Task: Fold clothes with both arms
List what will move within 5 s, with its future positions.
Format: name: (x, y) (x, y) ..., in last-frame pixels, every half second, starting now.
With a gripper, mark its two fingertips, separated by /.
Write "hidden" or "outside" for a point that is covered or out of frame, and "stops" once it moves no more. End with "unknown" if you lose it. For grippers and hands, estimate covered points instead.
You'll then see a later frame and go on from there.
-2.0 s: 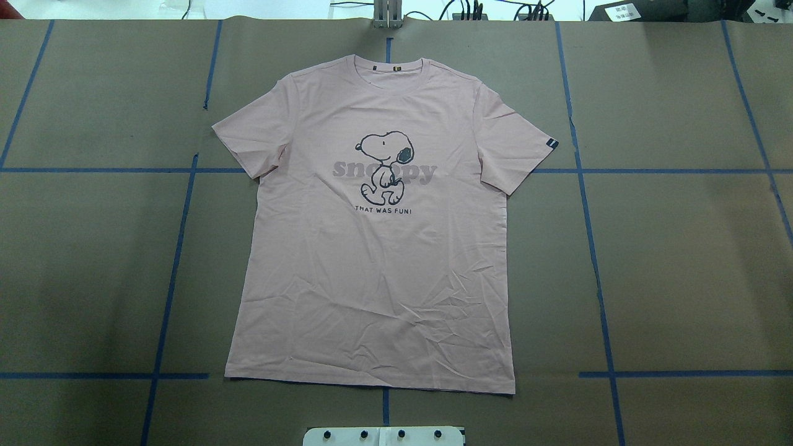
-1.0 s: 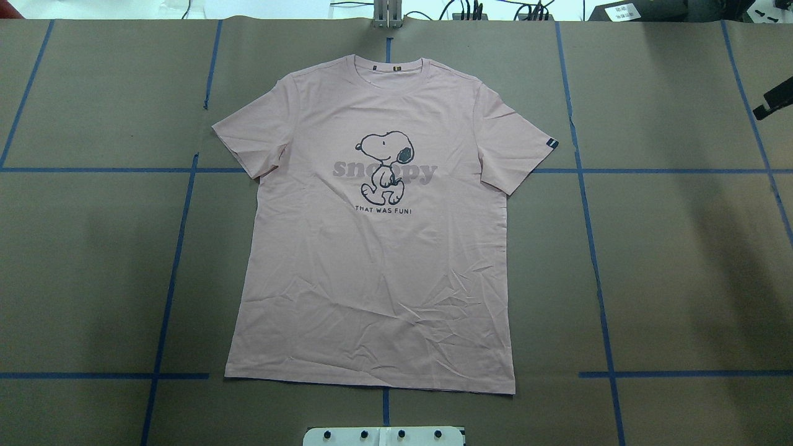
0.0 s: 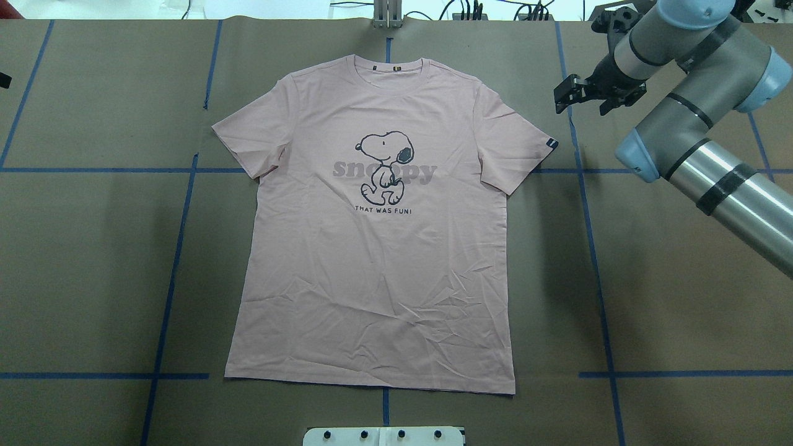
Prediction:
robot's left gripper: outside/(10, 85) outside/(15, 83) outside/(15, 83) outside/(16, 83) outside/(16, 82) outside/(16, 82) outside/(15, 82) outside/(15, 82) outside/(19, 79) (67, 81)/(111, 80) (175, 122)/(216, 117)
robot's right gripper: (558, 111)/(599, 112) (534, 135)/(574, 135) (533, 140)/(572, 139) (533, 143)/(568, 142) (540, 144)/(554, 143) (529, 131)/(530, 131) (469, 123)/(470, 123) (429, 107)/(429, 107) (410, 114)/(428, 113) (413, 110)/(458, 114) (493, 117)/(541, 123)

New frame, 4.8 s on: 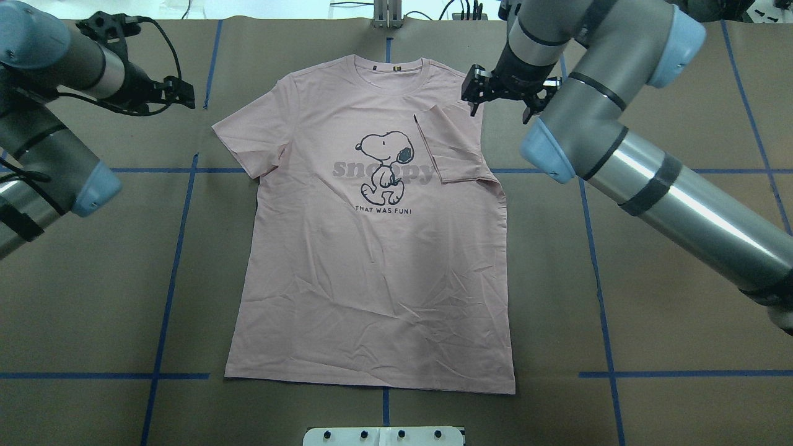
robot's left gripper: (152, 112)/(194, 106) (201, 138)/(241, 134) (205, 141)/(243, 139) (197, 132)/(235, 129) (201, 128)/(237, 125) (202, 127)/(238, 125) (208, 127)/(235, 125) (224, 127)/(225, 127) (253, 119)/(254, 119) (313, 104)/(314, 104) (344, 122)/(350, 120)
robot's right gripper: (473, 113)/(520, 120) (509, 120)/(557, 125) (511, 120)/(559, 126) stops

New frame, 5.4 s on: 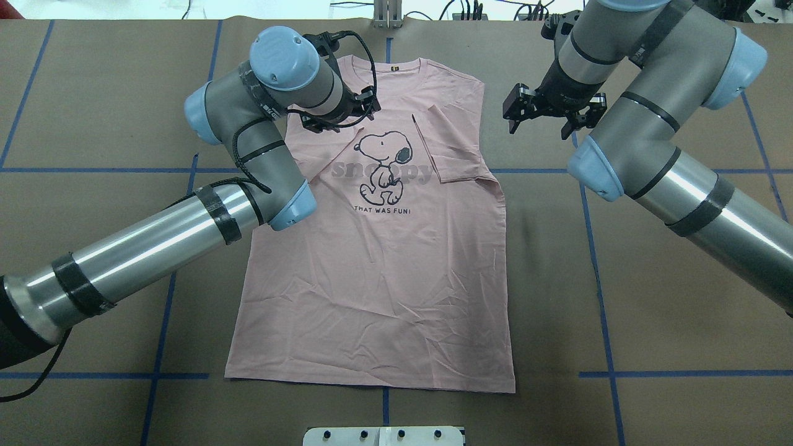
robot's left gripper: (341, 128)/(369, 118) (292, 155)/(336, 145) (236, 179)/(283, 175) (230, 181)/(278, 179) (233, 182)/(281, 179) (234, 182)/(282, 179) (234, 181)/(282, 179) (235, 181)/(283, 178) (232, 203)/(279, 196) (228, 307)/(275, 289) (223, 356)/(270, 336)
robot's right gripper: (512, 133)/(560, 138) (499, 187)/(546, 196) (484, 281)/(532, 295) (492, 357)/(540, 370) (495, 378)/(544, 390) (492, 384)/(539, 395) (500, 389)/(526, 395) (512, 393)/(512, 393) (510, 389)/(510, 389) (510, 383)/(510, 384) (510, 381)/(510, 381)

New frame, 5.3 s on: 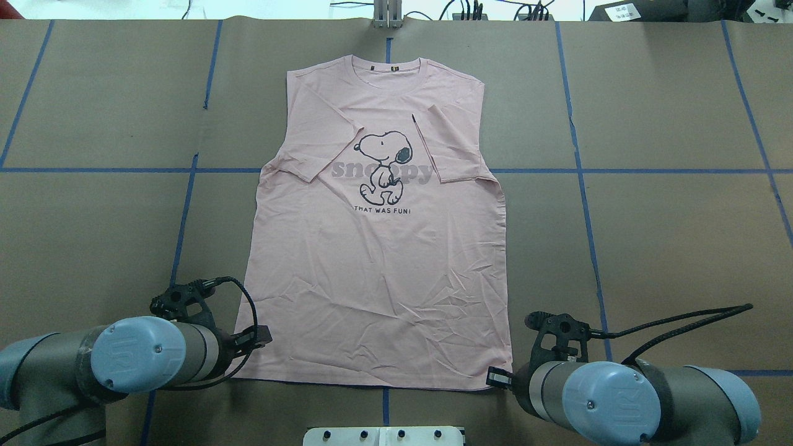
pink Snoopy T-shirt: (378, 234) (378, 234) (378, 234) (378, 234) (383, 237) (384, 283) (382, 297) (378, 258) (377, 231) (371, 214) (364, 201)
robot's left gripper: (216, 362)/(263, 342) (215, 370)/(261, 351) (228, 369)/(255, 358) (246, 363)/(247, 362) (250, 374)/(251, 374) (250, 441)/(252, 441) outside (248, 365)/(249, 365) (255, 258)/(256, 258) (237, 174)/(238, 174) (233, 145)/(234, 145)
robot's right gripper: (509, 381)/(510, 381) (509, 381)/(510, 381) (510, 381)/(511, 381) (513, 378)/(513, 378) (534, 383)/(534, 384) (558, 429)/(558, 429) (566, 423)/(566, 423) (534, 308)/(534, 308) (511, 198)/(511, 198) (495, 136)/(495, 136) (484, 117)/(485, 117)

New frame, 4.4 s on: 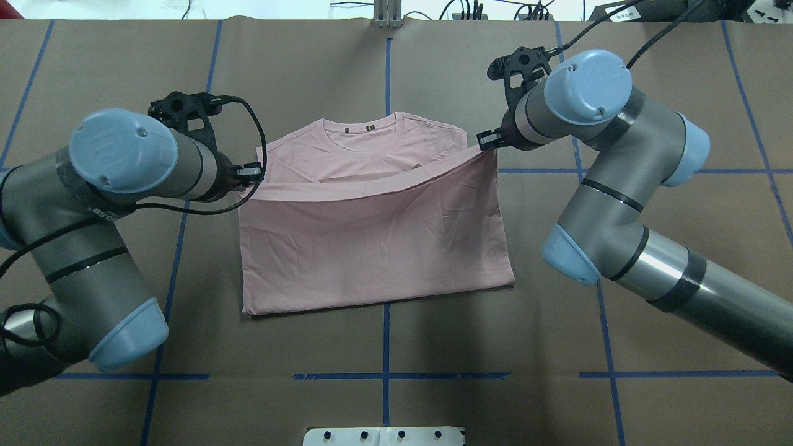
pink Snoopy T-shirt: (372, 217) (365, 203) (361, 197) (357, 193) (357, 193) (357, 193) (357, 193) (357, 193) (357, 193) (357, 193) (367, 199)
robot's left gripper: (241, 186)/(242, 186) (233, 146)/(234, 146) (232, 141)/(233, 141) (232, 133)/(233, 133) (237, 131)/(238, 131) (226, 133)/(249, 128) (217, 129)/(260, 119) stops
robot's right gripper: (499, 143)/(499, 143) (484, 118)/(485, 118) (484, 117)/(484, 117) (476, 112)/(476, 112) (471, 109)/(471, 109) (464, 117)/(487, 112) (471, 165)/(513, 166) (464, 227)/(509, 231) (465, 245)/(505, 247) (477, 248)/(493, 249) (491, 246)/(491, 246)

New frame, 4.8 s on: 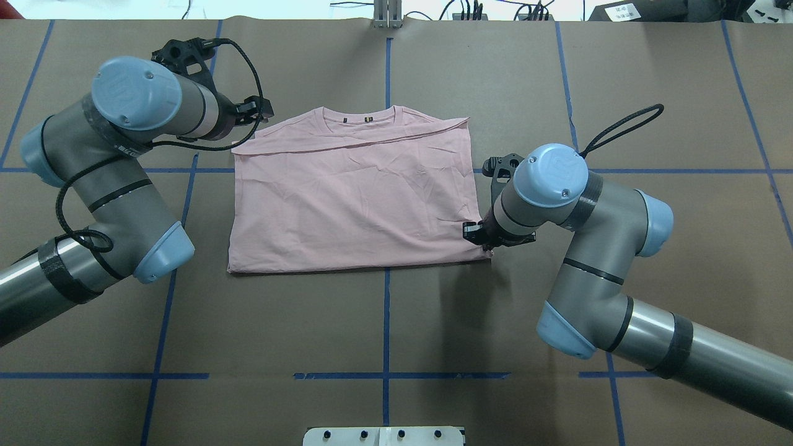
pink Snoopy T-shirt: (357, 193) (388, 213) (430, 262) (466, 308) (466, 308) (466, 308) (466, 308) (466, 308) (465, 308) (429, 287) (390, 253)
robot's left gripper: (220, 132)/(265, 118) (223, 131)/(267, 118) (227, 134)/(272, 120) (241, 155)/(287, 143) (279, 260)/(325, 240) (294, 313)/(336, 288) (295, 316)/(333, 294) (308, 311)/(323, 302) (315, 300)/(316, 299) (287, 234)/(288, 234) (282, 156)/(282, 156)
robot's right gripper: (486, 246)/(487, 246) (523, 276)/(523, 276) (561, 390)/(561, 390) (553, 443)/(569, 442) (509, 339)/(560, 345) (507, 291)/(559, 300) (508, 286)/(560, 296) stops

